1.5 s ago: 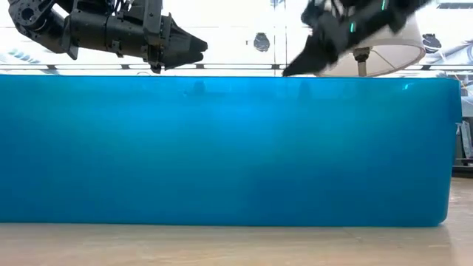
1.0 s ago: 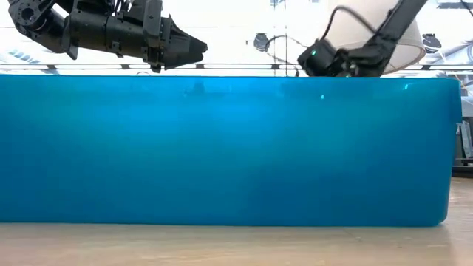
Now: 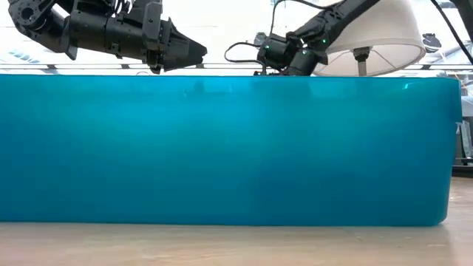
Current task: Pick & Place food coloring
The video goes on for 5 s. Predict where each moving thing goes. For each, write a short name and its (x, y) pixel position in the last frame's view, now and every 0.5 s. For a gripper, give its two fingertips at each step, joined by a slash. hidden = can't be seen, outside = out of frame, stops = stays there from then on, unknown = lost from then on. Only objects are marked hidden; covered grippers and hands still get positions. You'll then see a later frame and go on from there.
robot's right gripper: (265, 138)/(266, 138) (262, 152)/(263, 150) (261, 167)/(261, 164) (259, 166)/(259, 164) (259, 166)/(260, 165) (261, 162)/(261, 162) (266, 77)/(264, 78) (311, 88)/(305, 88) (289, 96)/(285, 96) (291, 95)/(287, 96) (288, 156)/(283, 155)

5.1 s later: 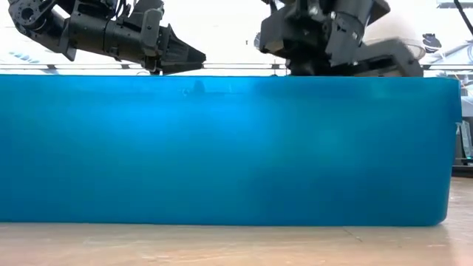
robot's left gripper: (205, 64)/(208, 57) (205, 64)/(208, 57) (204, 69)/(208, 60) (204, 70)/(207, 63) (203, 71)/(207, 63) (219, 102)/(226, 97) (242, 102)/(246, 102) (253, 137)/(252, 138) (254, 146)/(254, 149) (252, 163)/(252, 165) (254, 163)/(254, 165)
robot's right gripper: (289, 163)/(284, 162) (291, 152)/(275, 150) (332, 31)/(318, 43) (396, 59)/(382, 67) (383, 48)/(372, 57) (376, 67)/(366, 73) (376, 79)/(366, 83) stops

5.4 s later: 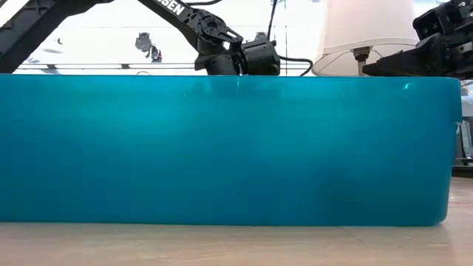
dark food coloring bottle: hidden hidden (213, 46) (193, 79) hidden hidden hidden hidden hidden hidden hidden
robot's left gripper: (255, 164)/(255, 164) (248, 148)/(248, 149) (220, 48)/(219, 45) (190, 78)/(186, 77) (235, 136)/(234, 136) (231, 157)/(230, 158) (236, 149)/(232, 151) (245, 50)/(242, 30) (223, 43)/(228, 42) (213, 110)/(221, 108) (209, 142)/(218, 141)

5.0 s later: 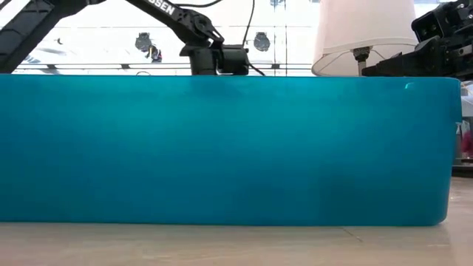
robot's left gripper: (209, 142)/(218, 141) (205, 141)/(212, 142) (192, 154)/(203, 156) (202, 155)/(212, 155) (200, 161)/(209, 162) (201, 161)/(209, 162) (206, 161)/(209, 161) (208, 157)/(210, 157) (192, 82)/(193, 81) (152, 44)/(152, 41) (141, 115)/(140, 115)

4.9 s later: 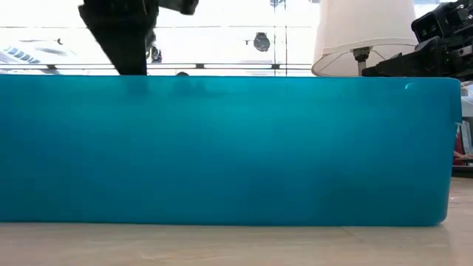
robot's left gripper: (142, 100)/(141, 100) (148, 136)/(147, 137) (147, 164)/(147, 165) (140, 165)/(137, 170) (146, 150)/(144, 153) (172, 53)/(173, 49) (156, 90)/(168, 85) (171, 136)/(185, 134) (164, 163)/(176, 165) (163, 163)/(172, 165) (164, 163)/(169, 164)

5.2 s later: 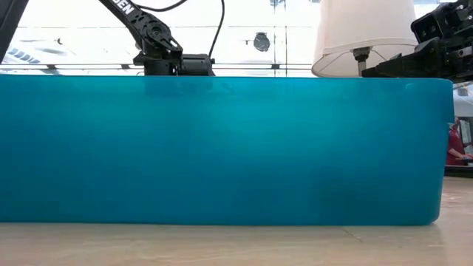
blue plastic bin: (222, 151) (222, 151) (222, 151) (222, 151) (215, 151) (211, 151) stops
robot's left gripper: (164, 163)/(169, 164) (166, 134)/(168, 134) (112, 70)/(108, 65) (110, 124)/(105, 121) (115, 164)/(111, 163) (129, 133)/(119, 122) (128, 74)/(128, 66) (128, 86)/(139, 84) (126, 102)/(139, 100) (124, 128)/(137, 125) (122, 141)/(135, 138)

